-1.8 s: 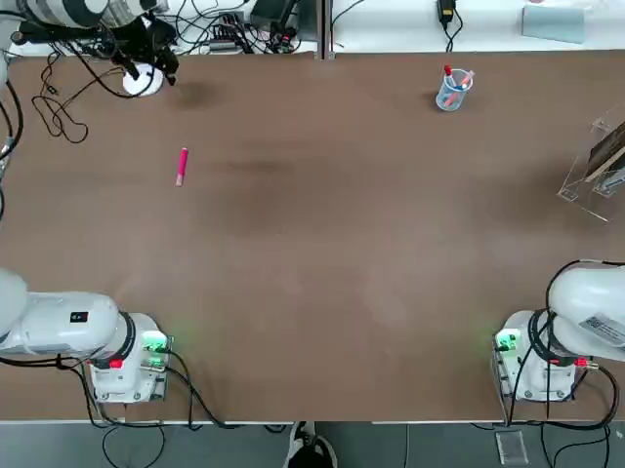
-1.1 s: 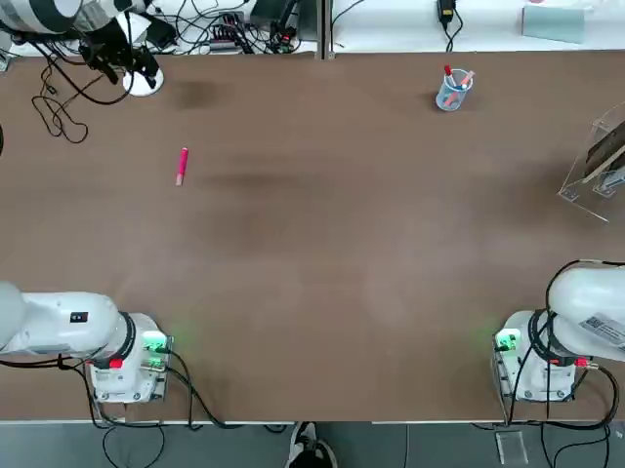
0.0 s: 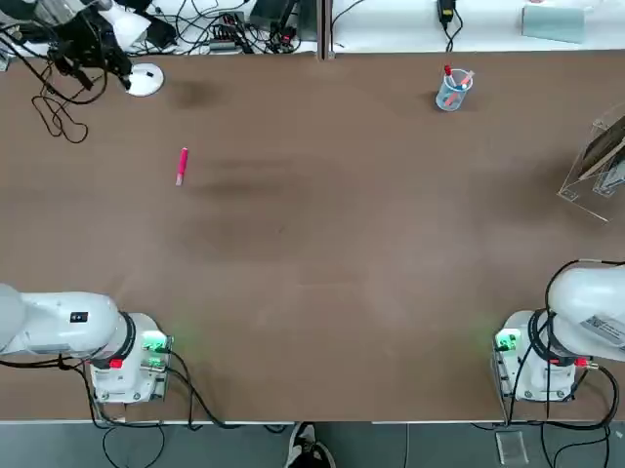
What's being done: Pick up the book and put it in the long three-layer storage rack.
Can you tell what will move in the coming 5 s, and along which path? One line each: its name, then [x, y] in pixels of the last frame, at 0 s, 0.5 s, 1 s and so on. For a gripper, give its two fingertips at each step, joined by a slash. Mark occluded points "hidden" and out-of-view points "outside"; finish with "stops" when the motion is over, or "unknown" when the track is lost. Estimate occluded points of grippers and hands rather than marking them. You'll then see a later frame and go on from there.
left gripper: [89, 89]/[128, 88] [72, 76]/[113, 75] [65, 73]/[108, 73] [59, 72]/[103, 73] [55, 72]/[99, 72] [54, 71]/[97, 71] [54, 70]/[96, 71] [53, 69]/[95, 69] stops
right gripper: outside outside outside outside outside [616, 119]/[623, 133] [615, 112]/[623, 125] [615, 105]/[623, 117] [609, 100]/[623, 111] [583, 92]/[618, 102] [558, 85]/[596, 90]

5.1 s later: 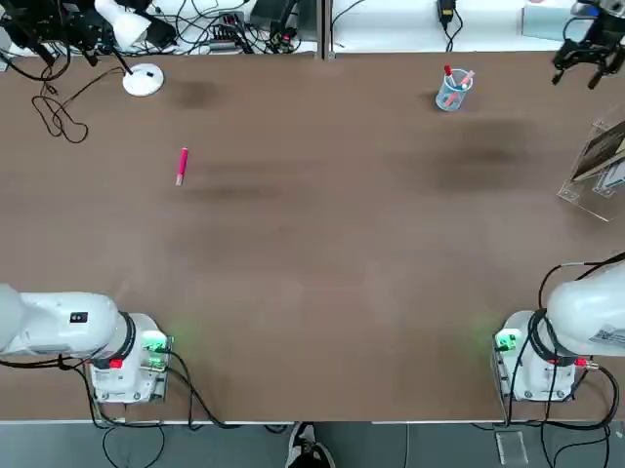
left gripper: [51, 64]/[94, 65] [52, 58]/[95, 59] [43, 58]/[86, 58] [42, 57]/[85, 57] [42, 53]/[85, 55] stops
right gripper: [554, 84]/[591, 88] [528, 80]/[563, 81] [522, 69]/[559, 69] [531, 53]/[571, 51] [550, 31]/[595, 25] [561, 18]/[611, 9] [563, 15]/[614, 5] [560, 17]/[609, 8] [551, 24]/[597, 17] [548, 25]/[594, 18] [545, 22]/[590, 15]

